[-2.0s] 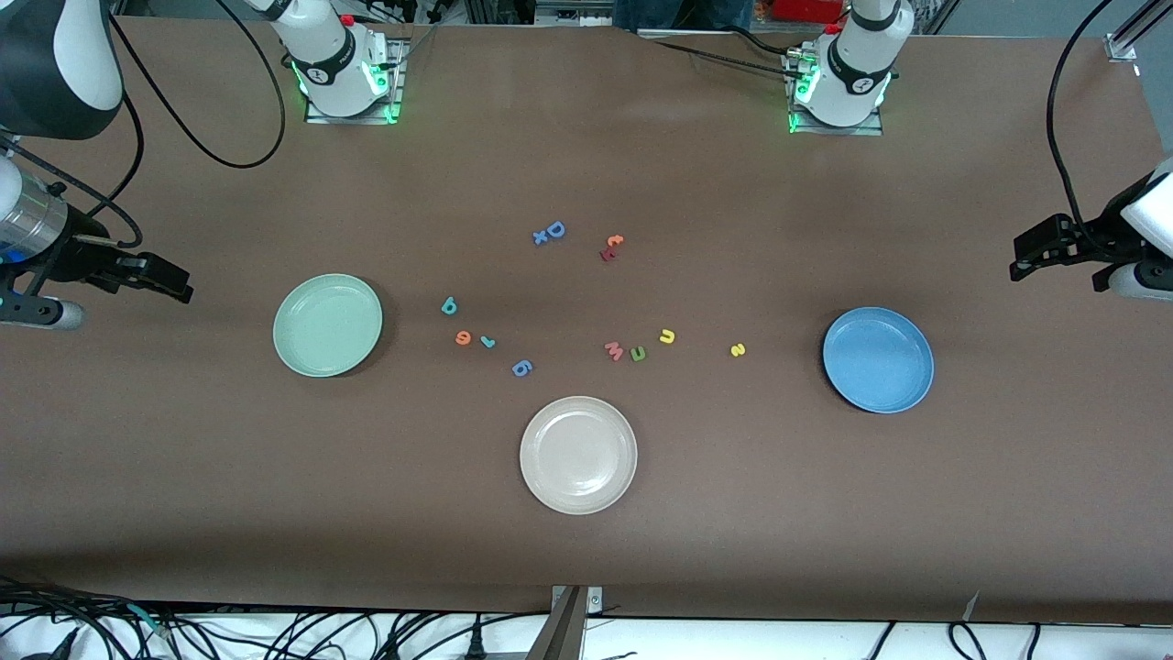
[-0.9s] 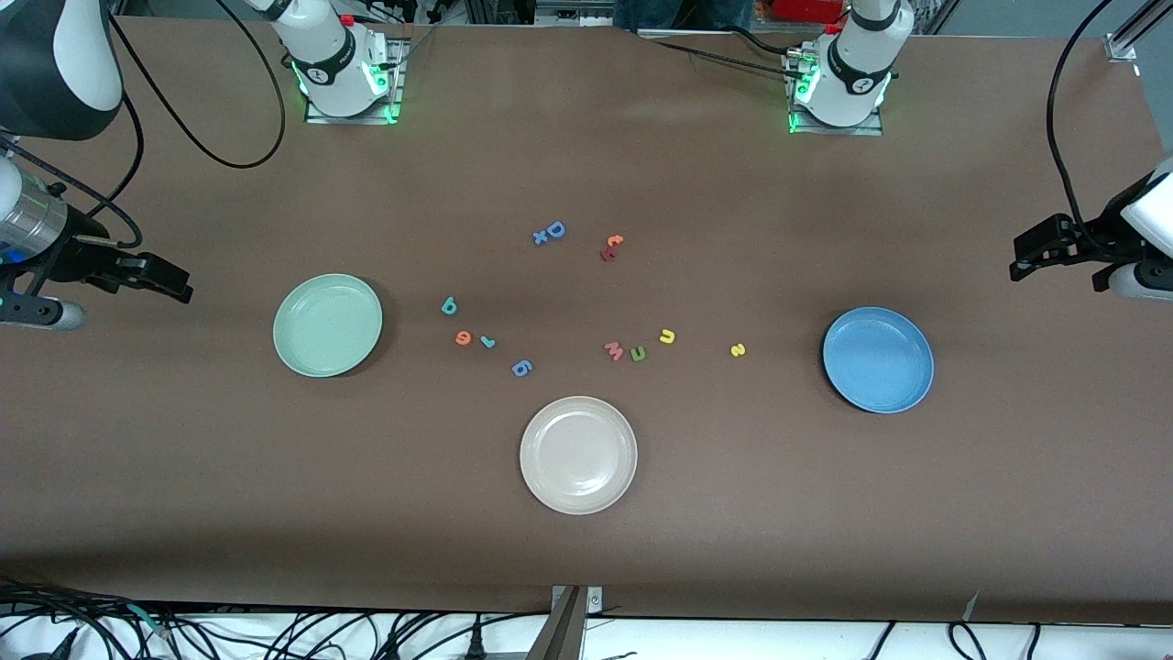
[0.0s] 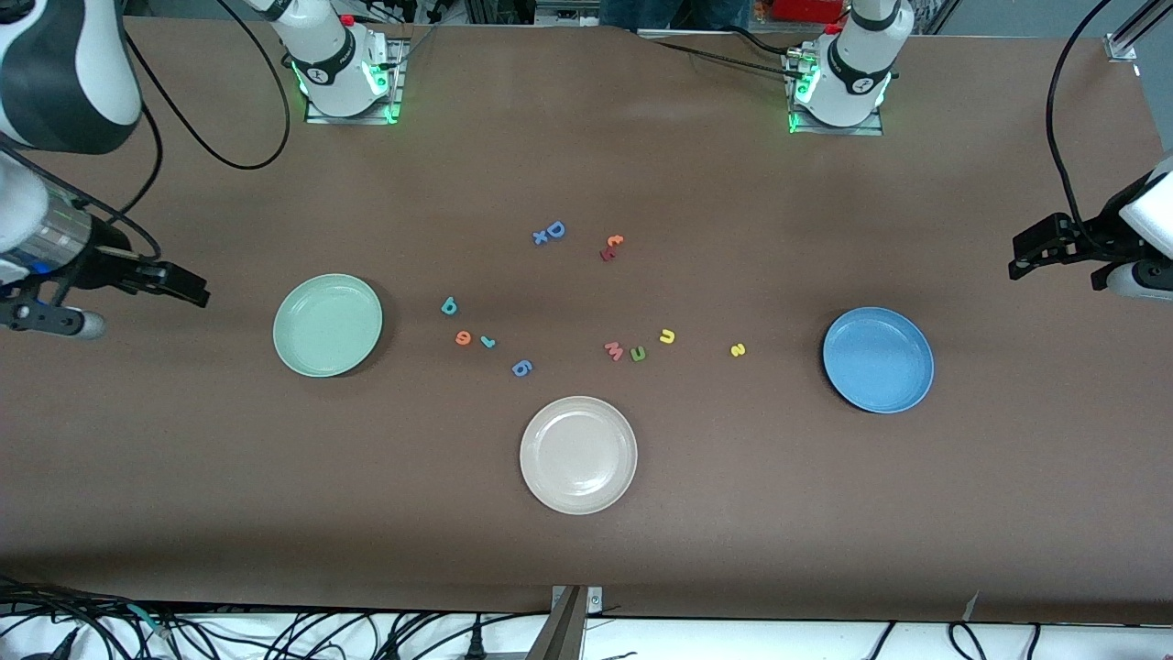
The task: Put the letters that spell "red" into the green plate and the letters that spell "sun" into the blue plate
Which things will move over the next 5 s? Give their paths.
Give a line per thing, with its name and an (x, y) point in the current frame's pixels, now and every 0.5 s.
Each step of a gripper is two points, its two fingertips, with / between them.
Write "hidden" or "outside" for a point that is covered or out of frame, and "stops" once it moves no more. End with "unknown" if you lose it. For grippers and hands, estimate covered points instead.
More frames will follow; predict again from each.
teal letter d: (449, 306) (449, 306) (449, 306) (449, 306) (449, 306) (449, 306) (449, 306) (449, 306) (449, 306) (449, 306) (386, 299)
robot's left gripper: (1012, 272)/(1089, 281) (1006, 271)/(1082, 281) (970, 270)/(1043, 282) (900, 288)/(967, 299) (820, 310)/(882, 320) (762, 336)/(820, 343) (728, 336)/(784, 342) (712, 339)/(765, 346) stops
robot's right gripper: (143, 289)/(205, 301) (262, 293)/(318, 314) (375, 302)/(423, 326) (409, 308)/(451, 329) (421, 302)/(460, 322) (433, 300)/(460, 314) (434, 300)/(460, 314) (438, 303)/(457, 313) (441, 307)/(459, 317) (445, 309)/(456, 314) (397, 292)/(409, 298)

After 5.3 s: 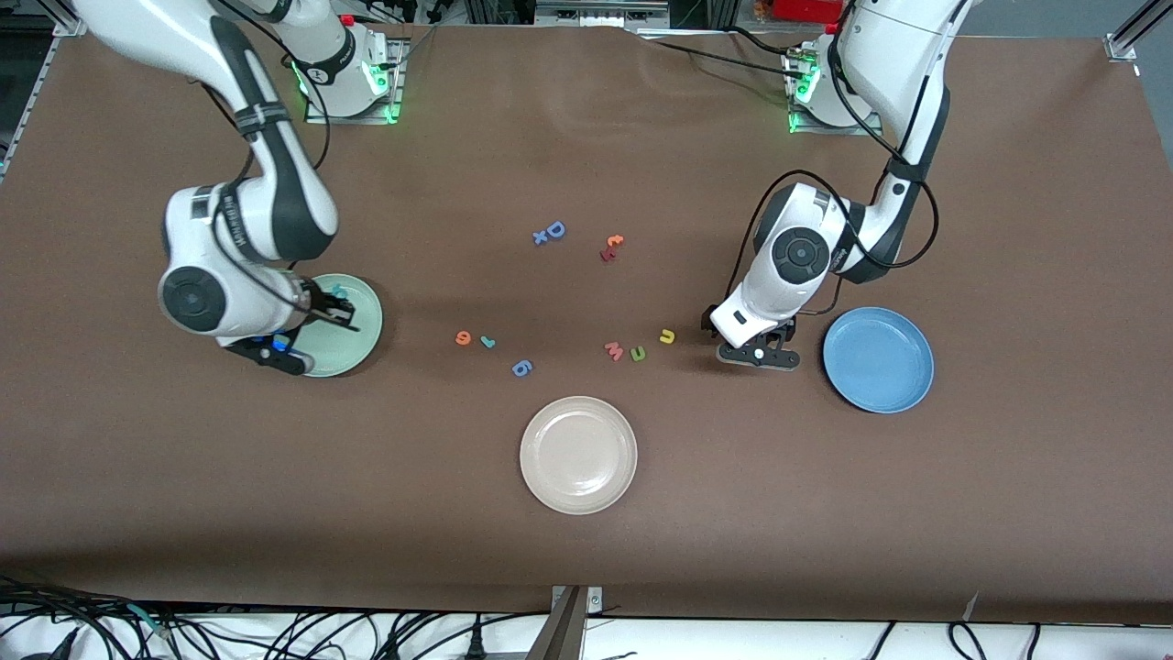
robot's left gripper: (715, 333)/(762, 340) (702, 331)/(749, 339) (703, 334)/(749, 342) (707, 337)/(751, 344) (714, 340)/(749, 346) (718, 343)/(749, 348) (722, 345)/(745, 348) (725, 346)/(741, 348) (728, 348)/(742, 349) (736, 355)/(750, 357) (793, 368)/(808, 369)
robot's right gripper: (330, 299)/(343, 304) (328, 306)/(340, 311) (326, 306)/(358, 317) (375, 309)/(418, 332) (420, 326)/(453, 348) (441, 331)/(471, 352) (448, 333)/(473, 350) (450, 333)/(473, 349) (458, 332)/(477, 345) (463, 336)/(474, 343) (404, 325)/(417, 332)

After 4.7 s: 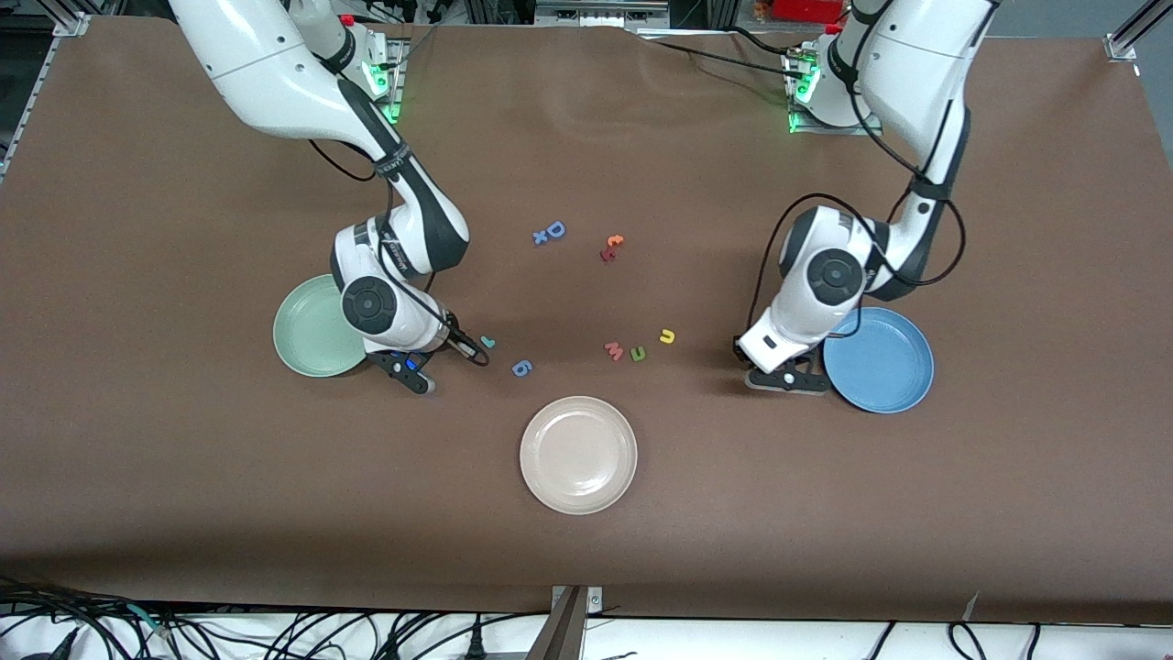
robot's left gripper: (753, 365)/(767, 366) (818, 362)/(833, 363) (878, 356)/(893, 357) (878, 351)/(901, 354) (858, 350)/(906, 357) (797, 348)/(846, 353) (694, 323)/(744, 322) (650, 314)/(701, 311) (640, 334)/(689, 330) stops
robot's right gripper: (456, 333)/(467, 341) (353, 324)/(366, 331) (306, 323)/(319, 328) (318, 320)/(344, 332) (386, 314)/(427, 339) (460, 321)/(496, 350) (472, 323)/(496, 344) (476, 329)/(496, 347) stops

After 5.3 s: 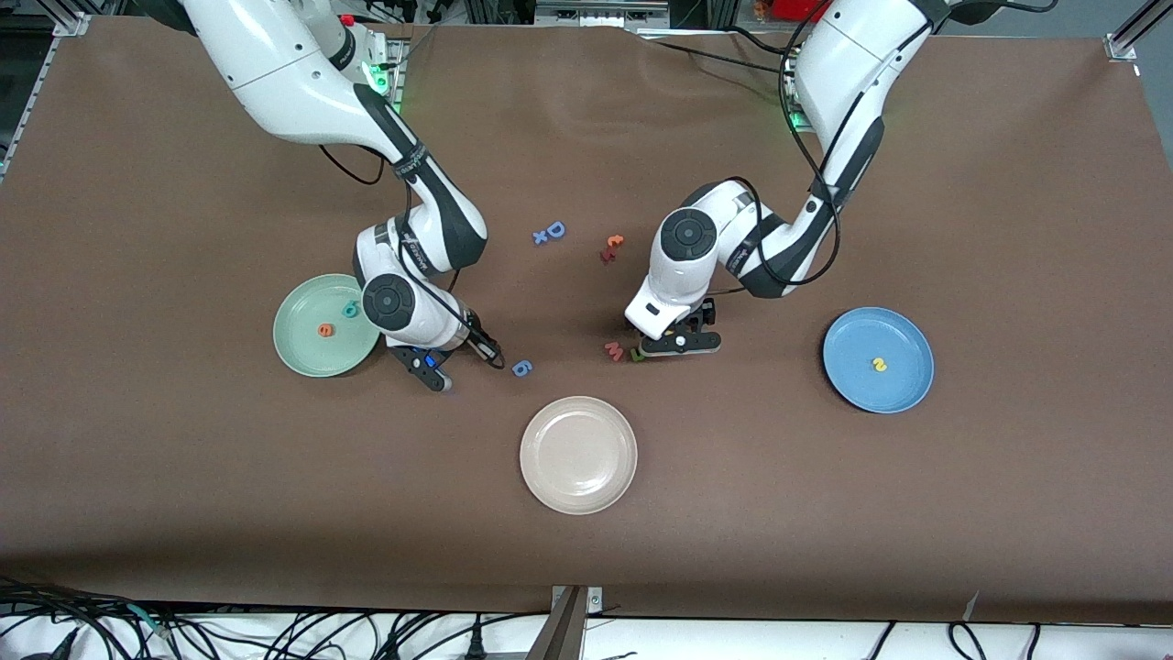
robot's right gripper: (481, 332)/(493, 343) (422, 325)/(436, 336) (455, 328)/(469, 339) (480, 332)/(493, 343) (479, 332)/(492, 343) (478, 333)/(492, 344) (477, 331)/(490, 342) (477, 331)/(491, 342) (480, 333)/(490, 342) (468, 332)/(478, 341) (356, 322)/(369, 330)

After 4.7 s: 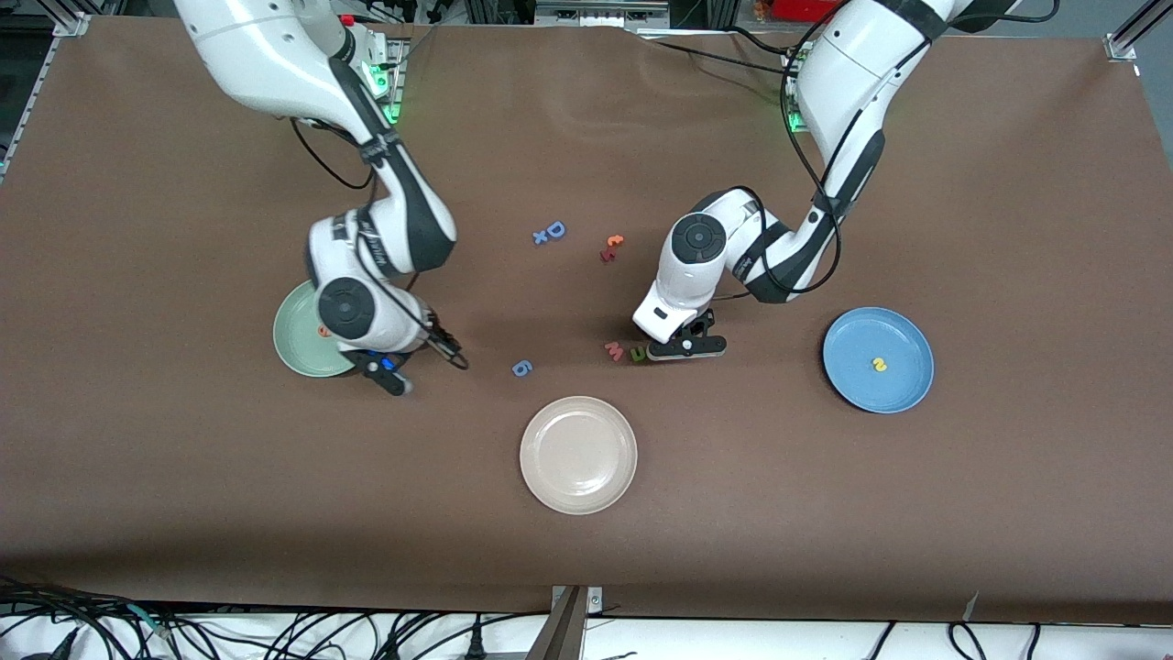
robot's left gripper: (661, 339)/(675, 338) (665, 345)/(679, 344) (702, 364)/(717, 363) (792, 372)/(808, 372) (865, 368)/(881, 369) (879, 353)/(894, 352) (888, 340)/(905, 340) (872, 343)/(920, 344) (807, 348)/(856, 344) (730, 347)/(775, 330) (690, 368)/(719, 332)
robot's right gripper: (435, 328)/(447, 336) (316, 320)/(330, 327) (281, 313)/(295, 318) (281, 312)/(306, 323) (249, 312)/(296, 331) (206, 315)/(260, 335) (179, 305)/(236, 323) (150, 297)/(216, 302) (160, 300)/(226, 303) (144, 298)/(207, 302) (145, 298)/(209, 302)

